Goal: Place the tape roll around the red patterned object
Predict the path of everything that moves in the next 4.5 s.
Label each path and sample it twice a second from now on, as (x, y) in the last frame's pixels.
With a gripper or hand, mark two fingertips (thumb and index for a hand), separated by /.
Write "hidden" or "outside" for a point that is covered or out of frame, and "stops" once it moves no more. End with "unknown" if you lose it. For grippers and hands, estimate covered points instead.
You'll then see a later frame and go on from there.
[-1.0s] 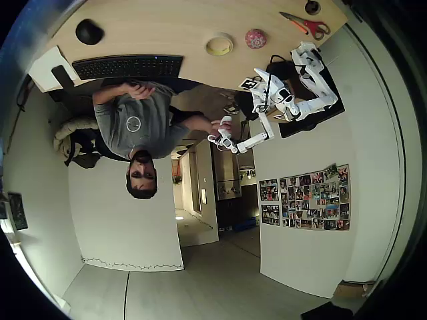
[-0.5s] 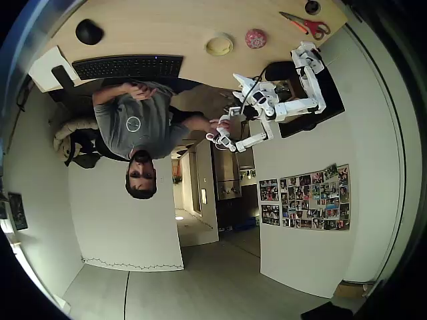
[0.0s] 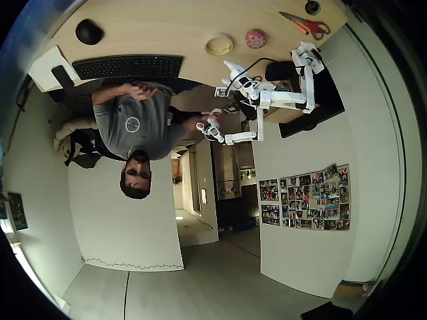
masking tape roll: (219, 45) (219, 45) (219, 45) (224, 49) (230, 54) (245, 54) (255, 48) (257, 43) (256, 41) (255, 40)
white robot gripper: (224, 61)/(222, 79) (227, 56)/(221, 74) (223, 50)/(218, 65) (224, 55)/(221, 65) (228, 63)/(225, 68) (242, 62)/(240, 66) (251, 57)/(249, 61) (254, 58)/(252, 62) (255, 66)/(255, 69) (256, 71)/(256, 73)
hand on the right: (202, 126)/(212, 119) (202, 125)/(213, 118) (201, 120)/(209, 112) (206, 125)/(215, 118) (213, 134)/(224, 127) (220, 127)/(230, 120) (223, 118)/(231, 111) (224, 122)/(233, 114) (226, 133)/(237, 125) (228, 140)/(240, 131)

